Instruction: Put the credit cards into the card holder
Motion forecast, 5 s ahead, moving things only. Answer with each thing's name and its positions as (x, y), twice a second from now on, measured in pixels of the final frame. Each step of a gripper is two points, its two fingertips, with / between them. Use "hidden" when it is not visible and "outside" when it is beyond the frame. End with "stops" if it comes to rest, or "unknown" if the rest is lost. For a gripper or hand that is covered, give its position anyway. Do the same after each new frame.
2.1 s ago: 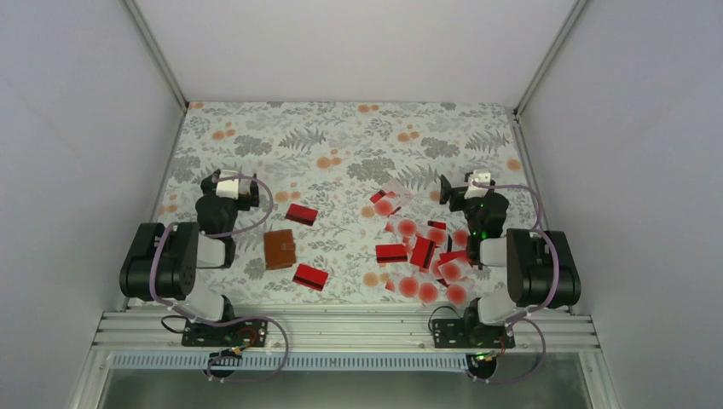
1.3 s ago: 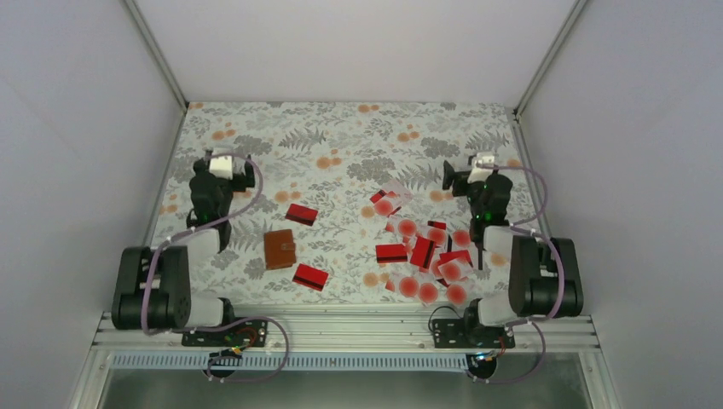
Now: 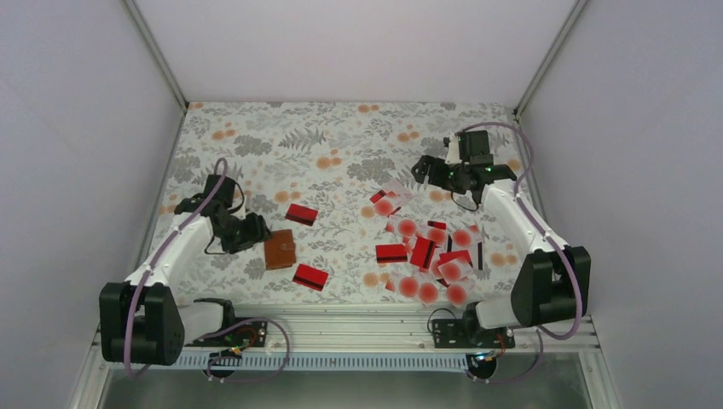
brown leather card holder: (280, 249) (280, 249) (280, 249) (286, 245) (295, 234) (309, 212) (324, 190) (331, 170) (327, 157) (323, 147) (322, 141)
robot's left gripper: (252, 244)/(271, 236) (254, 241)/(268, 235) (261, 244)/(273, 239) (269, 239)/(274, 237) (280, 223)/(283, 222) (295, 198)/(297, 197) (313, 171)/(315, 171) (318, 154)/(319, 154) (316, 158)/(322, 162) (319, 159)/(321, 161) (320, 155)/(321, 155)
robot's right gripper: (413, 169)/(442, 178) (404, 175)/(433, 183) (399, 180)/(428, 187) (396, 180)/(424, 187) (373, 183)/(398, 187) (351, 190)/(372, 193) (334, 183)/(344, 188) (335, 165)/(334, 165) (331, 148)/(332, 148) (324, 144)/(324, 144) (318, 134)/(324, 138)

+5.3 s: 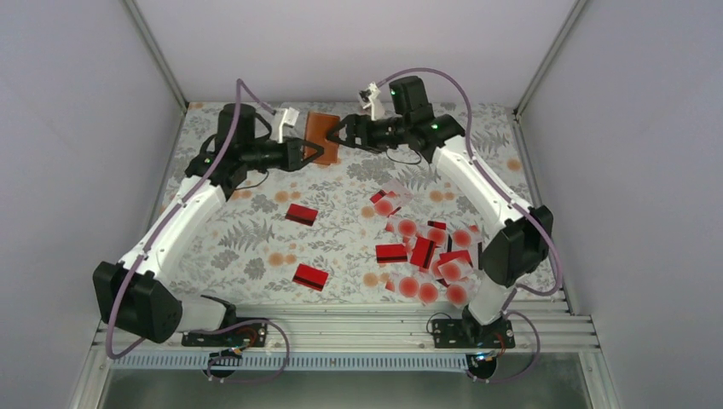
brown leather card holder: (322, 138) (337, 141) (341, 143) (341, 148) (344, 154) (346, 161) (349, 162) (350, 159) (353, 160) (359, 157) (367, 155)
robot's left gripper: (320, 150)/(322, 150) (337, 153)/(340, 153) (337, 154)/(340, 154) (337, 156)/(340, 157) (343, 165)/(346, 166) (345, 170)/(347, 171) (343, 178)/(345, 179) (343, 170)/(346, 171) (348, 170)/(351, 171) (356, 170)/(359, 170) (362, 166)/(364, 167)
robot's right gripper: (327, 136)/(346, 141) (340, 133)/(354, 136) (343, 144)/(355, 148) (343, 148)/(352, 152) (349, 158)/(355, 161) (354, 164)/(355, 164) (365, 181)/(366, 182) (375, 197)/(377, 197) (357, 172)/(375, 176) (373, 159)/(386, 162) (375, 168)/(381, 170)

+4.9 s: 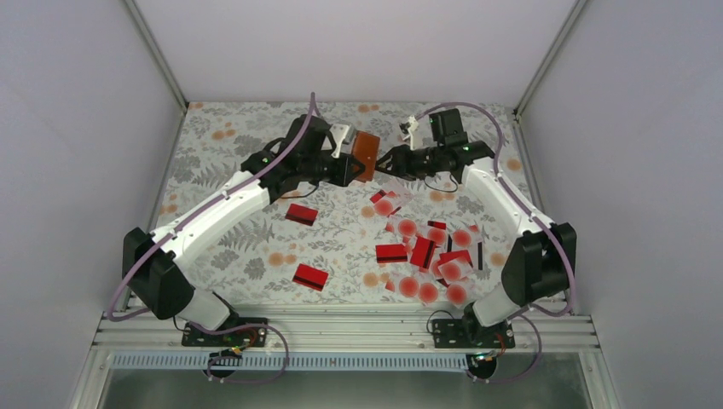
brown leather card holder: (365, 156) (370, 146) (371, 137) (371, 134) (372, 133) (373, 132) (369, 143) (360, 168) (347, 195) (342, 180) (338, 164)
robot's left gripper: (360, 167)/(363, 168) (368, 161)/(370, 162) (367, 149)/(369, 150) (367, 147)/(369, 148) (368, 145)/(369, 146) (367, 145)/(369, 146) (369, 145)/(370, 145) (350, 162)/(368, 166) (314, 179)/(338, 184) (297, 200)/(314, 199) (301, 190)/(309, 187)
robot's right gripper: (375, 167)/(382, 169) (378, 166)/(380, 168) (379, 156)/(379, 157) (380, 148)/(381, 149) (382, 146)/(382, 146) (386, 141)/(387, 141) (388, 140)/(388, 141) (383, 156)/(383, 156) (362, 189)/(362, 189) (355, 187)/(355, 188) (351, 160)/(351, 161)

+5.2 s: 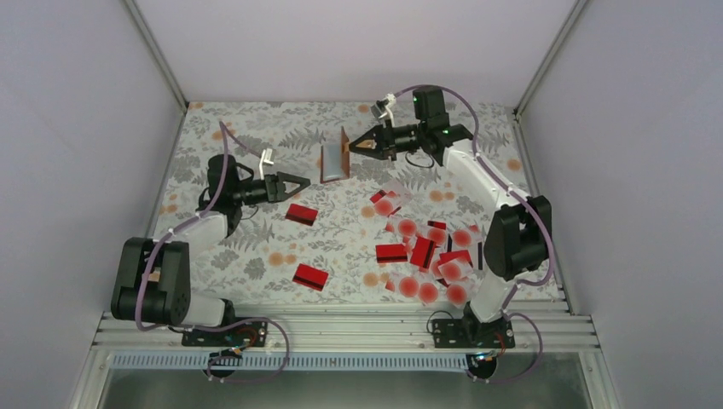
brown leather card holder: (336, 157) (331, 151) (326, 145) (323, 139) (322, 133) (320, 128) (321, 128) (333, 121) (337, 173) (341, 207) (349, 221)
robot's left gripper: (305, 184)/(309, 182) (309, 173)/(309, 170) (311, 151)/(309, 150) (304, 152)/(301, 148) (310, 145)/(306, 142) (311, 136)/(307, 131) (310, 129)/(308, 127) (310, 127)/(310, 126) (324, 151)/(325, 151) (327, 185)/(327, 185) (331, 203)/(332, 203)
robot's right gripper: (350, 148)/(350, 149) (344, 134)/(344, 135) (336, 133)/(336, 134) (336, 125)/(336, 126) (334, 115)/(334, 116) (332, 116)/(332, 116) (332, 118)/(332, 118) (336, 140)/(342, 147) (354, 188)/(375, 196) (364, 206)/(384, 211) (358, 200)/(363, 203)

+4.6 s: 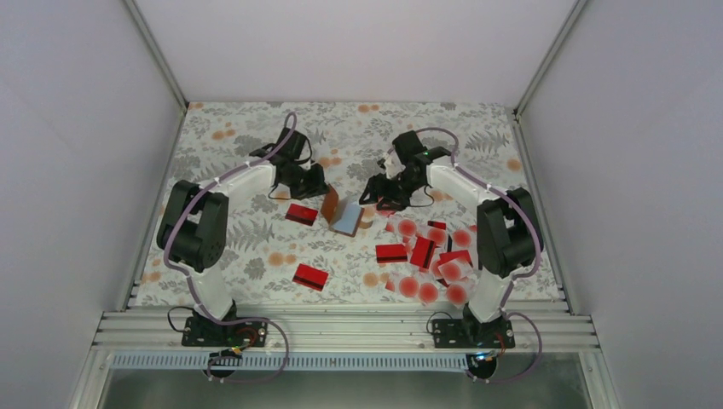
brown leather card holder: (342, 212) (348, 223) (346, 224) (345, 227) (343, 226) (340, 224) (339, 224) (338, 226) (337, 228) (339, 225) (337, 221)
robot's left gripper: (327, 190)/(328, 190) (328, 208)/(329, 207) (328, 207)/(328, 206) (322, 209)/(323, 209) (319, 215)/(320, 215) (315, 208)/(319, 202) (309, 179)/(321, 177) (331, 221)/(339, 221) (327, 225)/(337, 225) (337, 226)/(347, 228) (336, 225)/(346, 227)
robot's right gripper: (361, 202)/(377, 208) (358, 203)/(362, 204) (352, 212)/(355, 213) (342, 218)/(346, 220) (337, 219)/(341, 221) (333, 215)/(338, 218) (332, 215)/(337, 219) (332, 215)/(337, 219) (332, 215)/(337, 219) (340, 209)/(346, 212) (375, 204)/(400, 210)

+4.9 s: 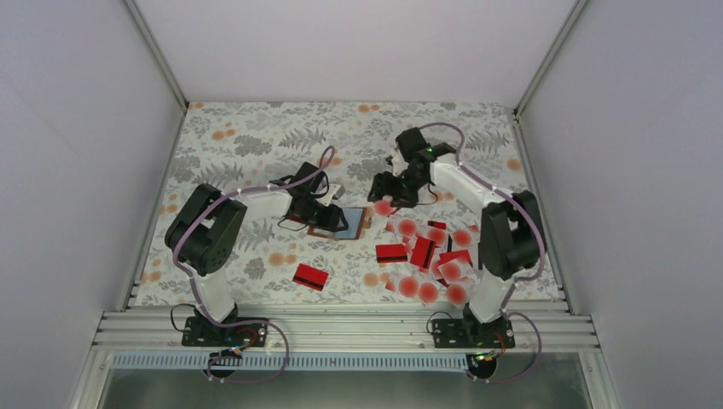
red card with black stripe: (423, 252) (423, 252) (422, 252) (420, 253) (420, 253) (422, 254) (421, 254) (408, 242) (390, 223) (376, 213) (367, 207)
robot's left gripper: (336, 225)/(347, 227) (334, 224)/(345, 226) (333, 224)/(344, 226) (332, 224)/(343, 226) (332, 225)/(343, 227) (331, 224)/(343, 226) (333, 219)/(345, 221) (334, 219)/(345, 220) (343, 216)/(352, 218) (348, 213)/(356, 215) (350, 210)/(357, 211)
robot's right gripper: (368, 199)/(391, 205) (405, 237)/(439, 246) (406, 242)/(438, 251) (409, 243)/(433, 251) (412, 245)/(435, 252) (415, 248)/(434, 253) (414, 246)/(432, 250) (400, 231)/(417, 237) (384, 214)/(399, 220) (370, 204)/(384, 212) (357, 198)/(371, 205)

